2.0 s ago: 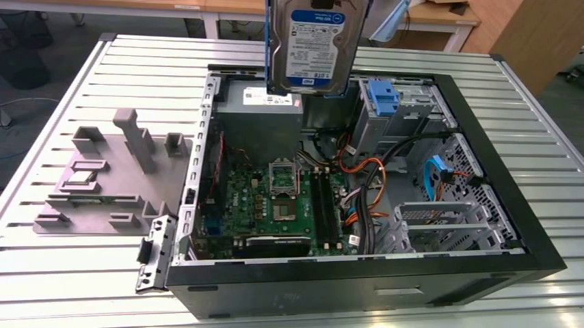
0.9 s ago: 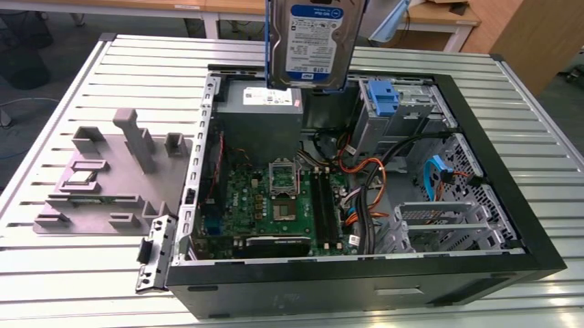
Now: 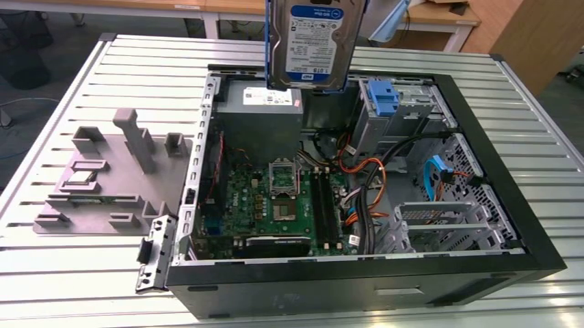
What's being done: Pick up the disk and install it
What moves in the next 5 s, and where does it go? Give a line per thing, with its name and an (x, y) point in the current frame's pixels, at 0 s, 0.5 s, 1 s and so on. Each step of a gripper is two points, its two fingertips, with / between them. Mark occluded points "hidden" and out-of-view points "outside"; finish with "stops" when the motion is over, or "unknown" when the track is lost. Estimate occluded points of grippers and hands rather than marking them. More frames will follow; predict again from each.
hard drive in blue caddy: (314, 35) (314, 35) (314, 36) (315, 36) (315, 37) (316, 39) (317, 43) stops
gripper: outside/(318, 1) outside/(318, 1) outside/(318, 2) outside/(318, 3) outside/(318, 3) outside/(318, 4) outside/(319, 9) stops

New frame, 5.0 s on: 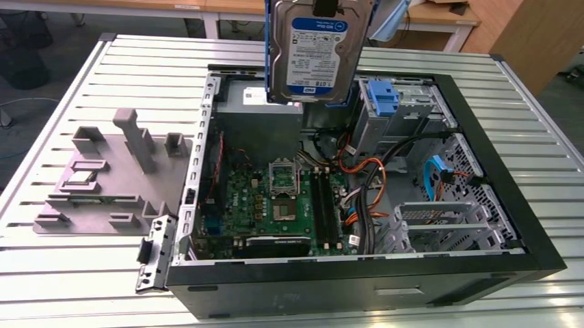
gripper: (319, 1)/(320, 14) (319, 1)/(320, 14) (319, 3)/(321, 15) (319, 4)/(321, 17) (320, 5)/(321, 18) (320, 6)/(322, 20) (320, 8)/(322, 21) (321, 9)/(322, 22) stops

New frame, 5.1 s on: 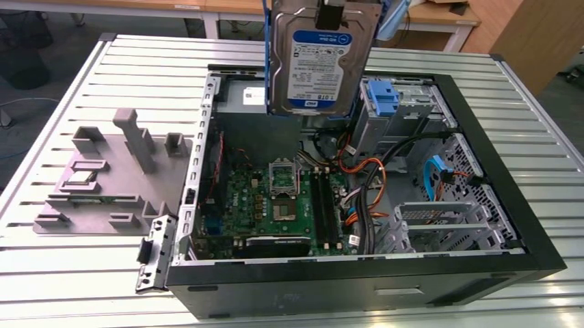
gripper: (321, 13)/(323, 26) (322, 14)/(324, 28) (322, 16)/(324, 30) (322, 16)/(324, 31) (322, 17)/(324, 31) (323, 18)/(324, 33) (323, 19)/(325, 34) (323, 20)/(325, 35) stops

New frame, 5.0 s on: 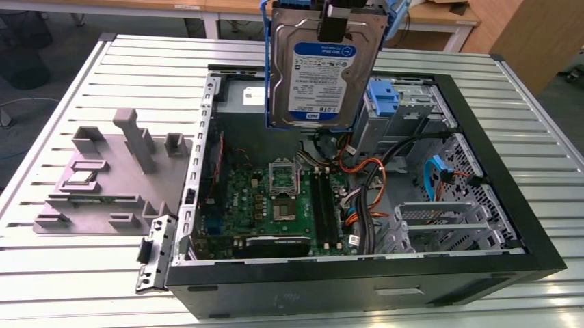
gripper: (324, 23)/(326, 38) (324, 24)/(326, 39) (324, 25)/(326, 40) (325, 26)/(327, 42) (325, 27)/(327, 43) (325, 28)/(327, 43) (325, 28)/(327, 44) (325, 29)/(327, 44) (326, 30)/(328, 46) (326, 33)/(328, 49) (327, 36)/(329, 52)

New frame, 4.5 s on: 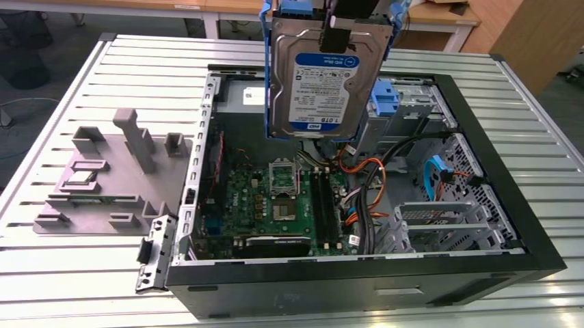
hard drive in blue caddy: (325, 74) (326, 77) (327, 80) (327, 84) (328, 87) (329, 89) (329, 92) (330, 93) (330, 94) (335, 94) (341, 94)
gripper: (326, 33)/(328, 49) (327, 36)/(329, 52) (328, 40)/(330, 56) (328, 43)/(331, 60) (329, 47)/(332, 64) (330, 50)/(333, 68) (330, 52)/(333, 71) (331, 53)/(333, 71) (331, 53)/(334, 71) (335, 53)/(338, 72) (341, 53)/(344, 72)

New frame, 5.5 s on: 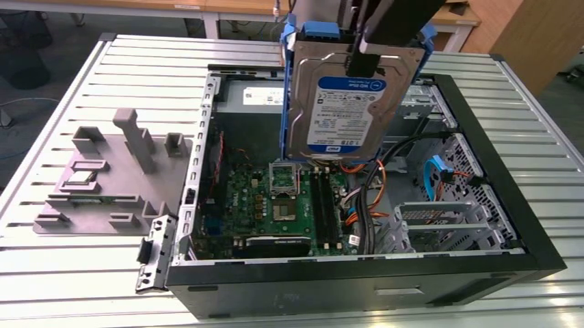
hard drive in blue caddy: (349, 94) (358, 95) (366, 96) (370, 97) (375, 99) (378, 102) (379, 108) (381, 112) (383, 115) (384, 118) (386, 120)
gripper: (350, 54)/(353, 72) (360, 54)/(364, 73) (370, 55)/(375, 73) (377, 56)/(383, 74) (379, 58)/(384, 77) (380, 63)/(386, 82) (382, 67)/(388, 87) (384, 72)/(389, 93) (385, 76)/(391, 97) (386, 79)/(392, 100) (386, 81)/(393, 103)

